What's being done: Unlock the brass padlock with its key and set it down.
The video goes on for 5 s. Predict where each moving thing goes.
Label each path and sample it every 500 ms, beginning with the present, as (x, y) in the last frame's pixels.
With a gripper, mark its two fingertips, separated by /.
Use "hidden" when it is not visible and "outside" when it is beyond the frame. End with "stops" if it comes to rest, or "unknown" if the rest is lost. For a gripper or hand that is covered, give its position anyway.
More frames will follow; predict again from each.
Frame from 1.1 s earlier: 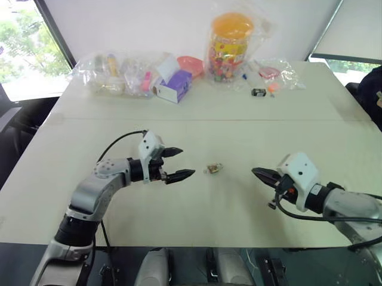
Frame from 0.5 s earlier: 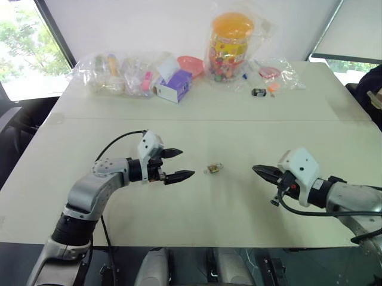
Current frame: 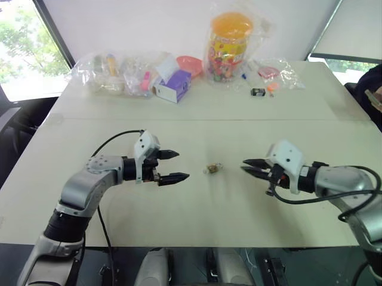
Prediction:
brass padlock: (215, 168) (215, 168) (215, 168) (215, 165) (222, 151) (219, 145) (217, 146) (215, 146) (217, 151) (216, 158) (213, 163)
small silver key: (207, 171) (207, 171) (207, 171) (207, 166) (213, 151) (209, 145) (206, 146) (205, 146) (207, 152) (206, 159) (203, 164)
left gripper: (180, 154)/(190, 175) (178, 154)/(187, 175) (177, 154)/(187, 176) (179, 152)/(189, 173) (191, 145)/(200, 160) (200, 144)/(204, 149) (202, 142)/(208, 152) (205, 144)/(210, 150) (208, 151)/(210, 153) (209, 151)/(211, 156) (208, 145)/(213, 155)
right gripper: (242, 161)/(241, 167) (217, 159)/(215, 184) (211, 155)/(209, 178) (208, 161)/(208, 170) (215, 144)/(215, 155) (211, 138)/(211, 150) (209, 139)/(209, 151) (207, 139)/(207, 150) (209, 145)/(209, 156) (208, 151)/(208, 162) (205, 157)/(206, 168)

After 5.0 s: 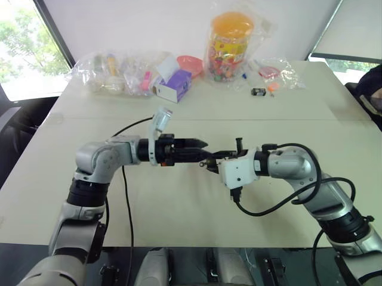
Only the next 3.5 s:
brass padlock: (213, 163) (213, 160) (213, 158) (210, 156) (207, 154) (209, 151) (209, 151) (214, 156)
left gripper: (208, 145)/(213, 155) (205, 154)/(211, 164) (210, 154)/(214, 158) (207, 153)/(211, 157) (204, 151)/(207, 155) (205, 147)/(208, 151) (205, 145)/(209, 149) (211, 150)/(214, 154)
right gripper: (205, 157)/(206, 168) (204, 154)/(207, 166) (205, 151)/(205, 164) (211, 146)/(209, 157) (218, 139)/(216, 148) (211, 144)/(209, 147) (213, 147)/(211, 150) (234, 162)/(233, 164)

